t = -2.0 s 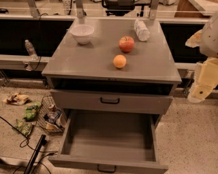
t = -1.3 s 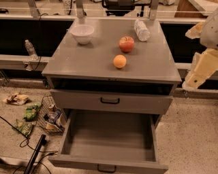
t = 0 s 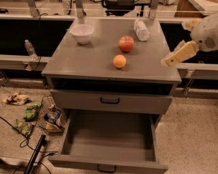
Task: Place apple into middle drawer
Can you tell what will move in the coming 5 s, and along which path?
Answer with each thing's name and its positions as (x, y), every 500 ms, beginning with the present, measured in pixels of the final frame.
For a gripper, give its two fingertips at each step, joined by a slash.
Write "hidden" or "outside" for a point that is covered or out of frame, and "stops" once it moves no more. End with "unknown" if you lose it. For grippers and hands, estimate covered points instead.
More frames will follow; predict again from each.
red apple: (126, 44) (126, 44) (126, 44) (126, 44) (126, 44) (126, 44) (126, 44) (126, 44) (124, 43) (121, 40) (118, 41)
robot gripper with yellow fingers: (163, 63)/(183, 24) (153, 60)/(178, 26) (141, 55)/(168, 28) (131, 50)/(157, 29) (125, 46)/(149, 28) (122, 48)/(144, 31) (119, 49)/(139, 34) (119, 47)/(130, 37) (118, 46)/(126, 37) (116, 43)/(124, 33) (114, 45)/(121, 33)

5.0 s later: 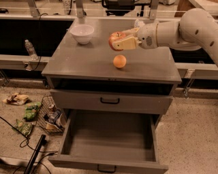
red apple: (118, 41) (112, 47) (105, 53) (99, 74) (100, 91) (102, 103) (105, 107) (106, 116) (107, 125) (107, 132) (107, 138)
robot gripper with yellow fingers: (114, 45)/(121, 33) (107, 52)/(115, 38) (100, 59)/(108, 43) (95, 82)/(101, 63) (96, 100)/(102, 80) (98, 112)/(103, 92) (100, 116)/(106, 96) (101, 124)/(107, 106) (102, 133)/(109, 116) (102, 140)/(109, 123) (103, 146)/(108, 130)

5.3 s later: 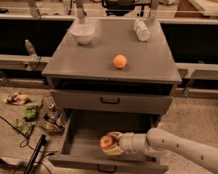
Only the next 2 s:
red apple: (107, 143) (106, 144) (106, 144) (109, 147) (111, 150)
robot gripper with yellow fingers: (103, 150)/(108, 135) (103, 151)/(108, 135) (103, 151)/(108, 136) (107, 146)/(112, 135) (112, 141)/(116, 134)

